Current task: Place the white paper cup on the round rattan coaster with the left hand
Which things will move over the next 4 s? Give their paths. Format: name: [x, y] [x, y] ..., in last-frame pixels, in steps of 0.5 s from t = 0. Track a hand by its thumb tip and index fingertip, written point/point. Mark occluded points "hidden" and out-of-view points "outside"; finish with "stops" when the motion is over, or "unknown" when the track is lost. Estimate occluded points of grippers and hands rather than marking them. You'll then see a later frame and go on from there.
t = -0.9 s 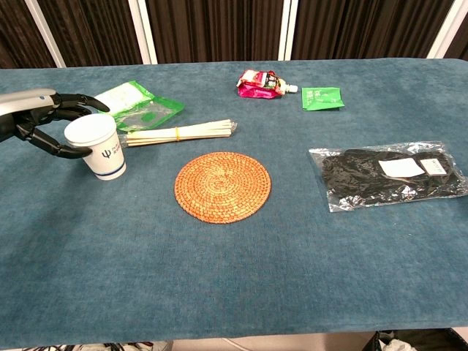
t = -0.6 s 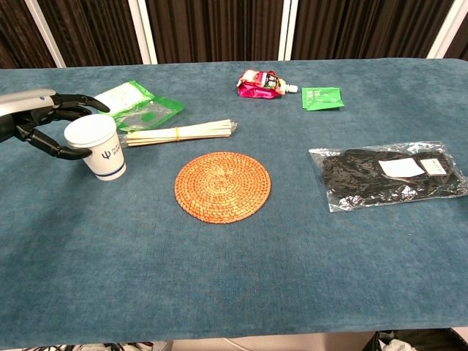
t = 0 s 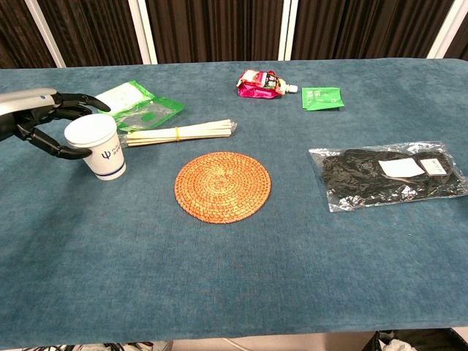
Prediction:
white paper cup: [97, 146] [98, 146] [102, 126] [165, 126] [211, 149] [219, 156] stops
left robot hand: [91, 152]/[110, 110] [92, 151]/[110, 110] [95, 133]/[115, 87] [156, 133]/[178, 86] [202, 156]/[223, 108] [185, 167]/[207, 100] [96, 147]/[125, 72] [42, 135]/[75, 55] outside

